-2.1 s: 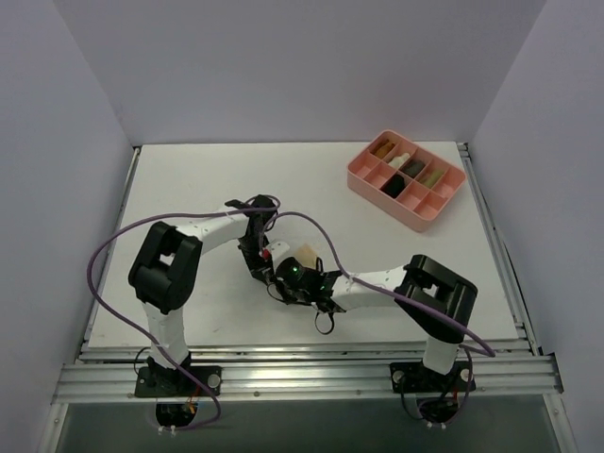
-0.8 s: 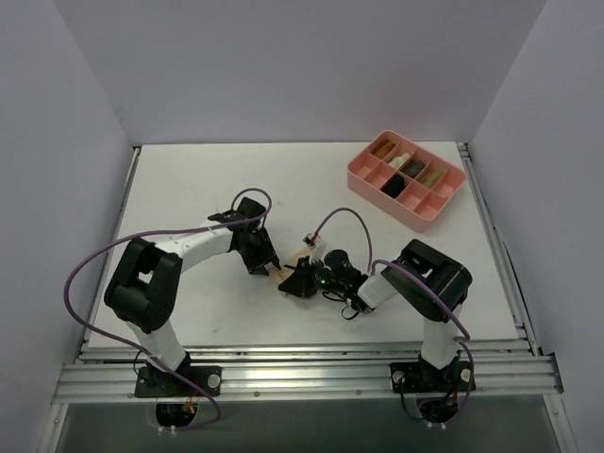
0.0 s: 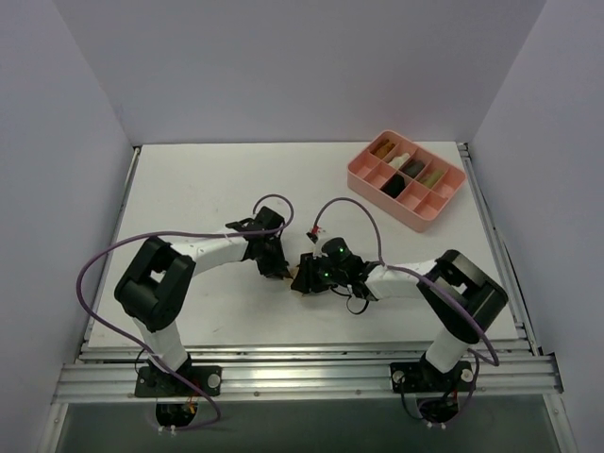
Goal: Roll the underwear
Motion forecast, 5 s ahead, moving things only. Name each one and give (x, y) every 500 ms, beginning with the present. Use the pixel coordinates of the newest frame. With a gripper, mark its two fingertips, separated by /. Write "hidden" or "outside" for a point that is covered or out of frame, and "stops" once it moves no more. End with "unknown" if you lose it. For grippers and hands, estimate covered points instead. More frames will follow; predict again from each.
beige underwear with black trim: (303, 277) (306, 285) (310, 277) (310, 277) (310, 279) (299, 275) (296, 278) (293, 282) stops
robot's left gripper: (286, 278)/(288, 277) (284, 285)/(286, 284) (284, 286)/(286, 285) (284, 286)/(286, 285) (284, 288)/(286, 287) (261, 290)/(269, 286) (255, 282)/(264, 278) (261, 282)/(270, 278) (249, 276)/(261, 269) (251, 289)/(264, 282) (261, 289)/(274, 282)
robot's right gripper: (293, 286)/(301, 284) (306, 287)/(317, 283) (283, 303)/(293, 291) (286, 302)/(294, 291) (288, 300)/(293, 293) (281, 301)/(284, 298) (278, 299)/(281, 297) stops

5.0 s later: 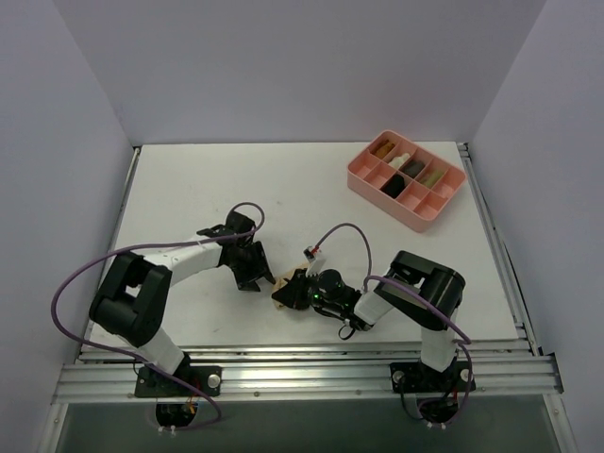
robot's left gripper: (261, 289)/(274, 282) (263, 284)/(277, 276) (272, 293)/(282, 287) (276, 293)/(280, 291) (278, 293)/(282, 291) (272, 290)/(276, 288) stops
robot's right gripper: (275, 298)/(278, 297) (275, 298)/(278, 297) (275, 298)/(278, 297) (279, 295)/(286, 294) (306, 297)/(316, 295) (303, 280)/(311, 279) (289, 288)/(300, 282) (273, 300)/(282, 290) (268, 296)/(277, 286) (274, 295)/(283, 286) (278, 295)/(281, 293)

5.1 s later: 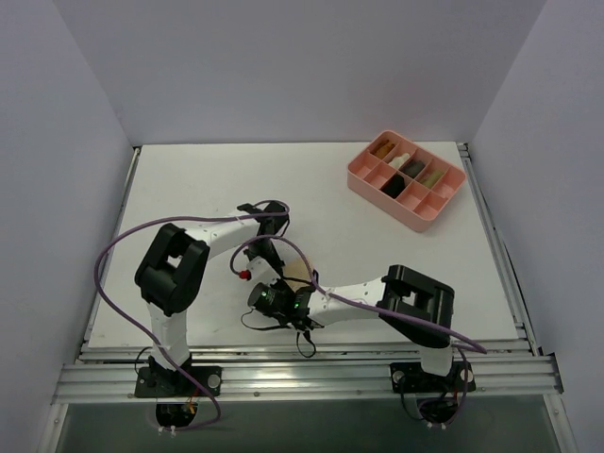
beige underwear with black trim: (294, 276) (295, 276) (295, 276) (295, 276) (296, 276) (298, 276) (303, 275) stops
robot's left gripper: (273, 289)/(276, 288) (265, 282)/(278, 274) (263, 282)/(277, 274) (273, 278)/(286, 269) (275, 281)/(287, 274) (282, 282)/(287, 279) (288, 283)/(292, 280) (288, 283)/(293, 281) (288, 283)/(293, 281) (288, 283)/(293, 281) (273, 278)/(286, 271)
robot's right gripper: (278, 295)/(282, 292) (283, 290)/(287, 288) (285, 289)/(288, 288) (285, 288)/(288, 288) (285, 288)/(289, 288) (286, 288)/(292, 286) (303, 285)/(316, 280) (288, 294)/(302, 283) (287, 291)/(300, 280) (291, 288)/(294, 286) (290, 287)/(295, 285)

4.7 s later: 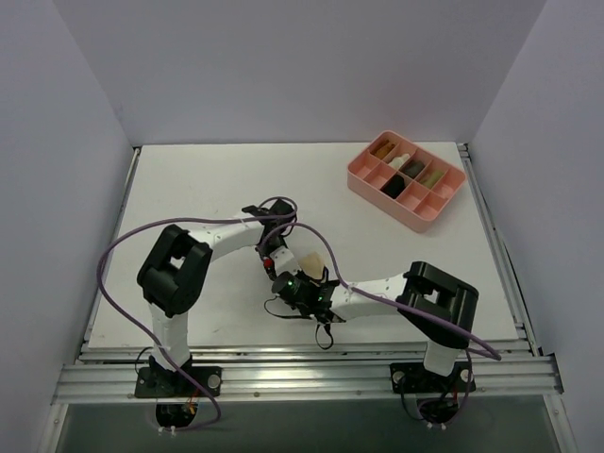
beige underwear with black trim: (305, 271) (299, 274) (297, 274) (297, 274) (297, 274) (298, 273) (302, 271) (305, 269) (304, 268) (297, 269) (287, 270)
robot's left gripper: (285, 283)/(292, 280) (269, 273)/(282, 265) (271, 274)/(284, 266) (272, 275)/(284, 269) (279, 275)/(286, 272) (286, 276)/(291, 273) (291, 276)/(296, 274) (291, 276)/(296, 274) (291, 277)/(296, 275) (275, 276)/(288, 269) (264, 276)/(280, 267)
robot's right gripper: (292, 289)/(296, 286) (286, 287)/(290, 285) (282, 285)/(286, 284) (284, 285)/(287, 285) (284, 285)/(287, 284) (289, 282)/(301, 280) (294, 291)/(308, 285) (290, 289)/(304, 280) (296, 285)/(300, 283) (296, 285)/(300, 284) (280, 287)/(284, 286)

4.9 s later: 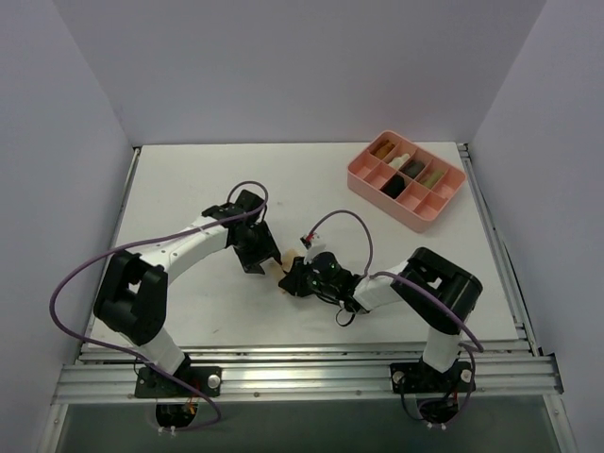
robot's left gripper: (264, 271)/(280, 262) (264, 278)/(279, 270) (271, 277)/(277, 274) (274, 276)/(279, 274) (274, 276)/(279, 274) (275, 276)/(280, 274) (269, 276)/(282, 270) (264, 270)/(279, 263) (267, 272)/(282, 265) (274, 273)/(281, 270) (275, 273)/(281, 271)
robot's right gripper: (282, 286)/(286, 285) (280, 286)/(283, 286) (277, 285)/(281, 284) (294, 284)/(307, 279) (276, 292)/(290, 281) (277, 288)/(288, 277) (284, 284)/(287, 281) (284, 283)/(287, 281) (281, 284)/(284, 283) (280, 285)/(285, 283) (294, 282)/(307, 277)

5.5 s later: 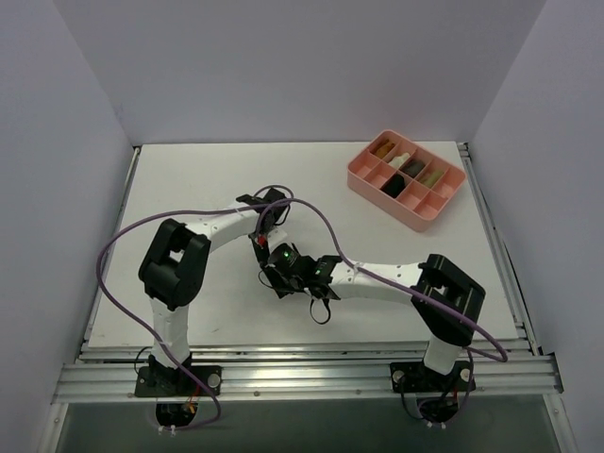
beige underwear with black trim: hidden hidden hidden (276, 275) (269, 274) (263, 281) (266, 282) stops
robot's left gripper: (276, 273)/(282, 271) (276, 274)/(282, 272) (275, 277)/(285, 273) (266, 279)/(282, 270) (259, 268)/(275, 260) (250, 280)/(264, 274) (254, 281)/(262, 277) (260, 281)/(264, 278) stops
robot's right gripper: (277, 283)/(290, 274) (280, 287)/(290, 278) (286, 284)/(290, 282) (276, 287)/(280, 286) (267, 291)/(271, 290) (264, 292)/(267, 291) (264, 292)/(267, 291) (267, 293)/(277, 290) (278, 285)/(294, 279) (273, 285)/(289, 277) (268, 282)/(283, 274)

